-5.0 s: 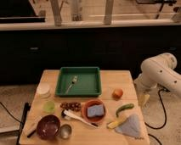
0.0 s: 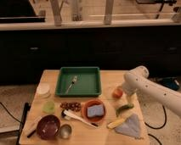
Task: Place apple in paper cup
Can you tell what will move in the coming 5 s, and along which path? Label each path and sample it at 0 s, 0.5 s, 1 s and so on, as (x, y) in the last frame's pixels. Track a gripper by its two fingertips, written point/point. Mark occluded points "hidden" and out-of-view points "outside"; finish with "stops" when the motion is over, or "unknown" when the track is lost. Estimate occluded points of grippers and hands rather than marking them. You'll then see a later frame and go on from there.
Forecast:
red apple: (118, 93) (119, 95) (119, 96) (120, 97) (121, 98) (122, 99) (123, 99) (122, 100) (116, 102) (108, 105) (110, 102)
robot's right gripper: (129, 104)/(119, 89) (129, 104)/(118, 89) (128, 104)/(117, 90) (127, 104)/(117, 90) (129, 104)/(119, 91) (131, 105)/(121, 92) (131, 102)/(124, 93) (128, 101)/(123, 96) (126, 97)/(125, 96) (127, 100)/(121, 94) (129, 106)/(115, 93)

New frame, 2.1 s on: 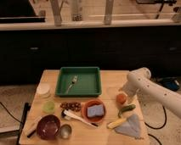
red apple: (121, 99) (122, 99) (123, 99) (122, 100) (115, 102) (109, 104) (110, 102) (110, 102) (111, 103) stops
robot's right gripper: (129, 104)/(120, 92) (130, 104)/(121, 93) (131, 103)/(124, 93) (127, 100)/(124, 96) (125, 98)/(124, 97) (127, 101)/(120, 95) (130, 107)/(114, 93) (128, 108)/(112, 96) (125, 110)/(110, 98) stops

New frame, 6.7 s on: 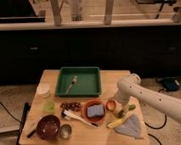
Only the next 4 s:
red apple: (111, 106) (111, 106) (111, 106) (111, 106) (112, 105) (114, 104) (118, 100) (118, 99) (114, 98)
robot's right gripper: (125, 113)/(110, 101) (126, 113)/(110, 101) (124, 112)/(109, 100) (122, 111)/(107, 101) (115, 108)/(110, 105) (115, 105)/(114, 104) (119, 101)/(118, 100) (118, 99)/(117, 98) (112, 98)/(111, 97)

